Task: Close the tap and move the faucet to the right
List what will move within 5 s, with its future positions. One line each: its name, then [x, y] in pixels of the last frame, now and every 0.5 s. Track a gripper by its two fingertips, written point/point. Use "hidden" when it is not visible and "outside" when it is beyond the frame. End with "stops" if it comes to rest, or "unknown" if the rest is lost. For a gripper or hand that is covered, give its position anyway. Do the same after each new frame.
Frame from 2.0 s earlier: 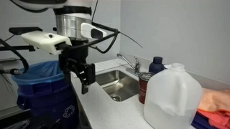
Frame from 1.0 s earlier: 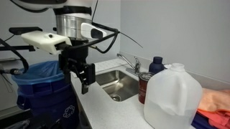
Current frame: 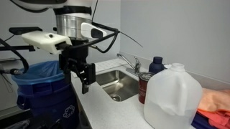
gripper: [85, 92]/[69, 83] [85, 92]/[69, 83] [85, 92]/[70, 82] [97, 75]/[81, 69] [110, 63]/[96, 60] [116, 55]/[103, 52] [117, 55]/[104, 52] [125, 56]/[113, 53] [136, 50]/[124, 48] [140, 49]/[128, 48] [137, 53]/[126, 51]

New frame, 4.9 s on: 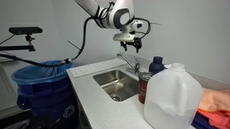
gripper: [137, 52]/[127, 51] [136, 55]/[126, 53] [136, 58]/[126, 56] [133, 60]/[123, 57] [133, 60]/[123, 57] [135, 55]/[125, 52] [132, 47]/[122, 46] [127, 46]/[117, 44] [127, 46]/[117, 44] [125, 49]/[116, 47] [124, 49]/[114, 47]

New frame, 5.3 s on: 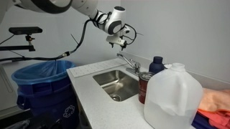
gripper: [122, 50]/[113, 47] [122, 55]/[113, 51] [120, 57]/[113, 52] [119, 58]/[112, 53] [118, 59]/[111, 54] [115, 61]/[108, 56] [114, 61]/[107, 56] [113, 61]/[107, 56] [113, 61]/[107, 56] [113, 61]/[109, 57] [113, 61]/[110, 57]

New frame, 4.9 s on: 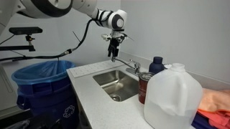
chrome faucet spout: [123, 62] [123, 62] [123, 62] [124, 62] [125, 64] [126, 64] stops
gripper: [113, 61]/[109, 57] [114, 61]/[111, 58] [114, 61]/[111, 58] [114, 61]/[111, 58] [116, 65]/[113, 62] [117, 66]/[114, 63] [118, 67]/[115, 64] [118, 66]/[115, 62] [117, 53]/[113, 49] [118, 48]/[113, 45] [124, 49]/[118, 46]

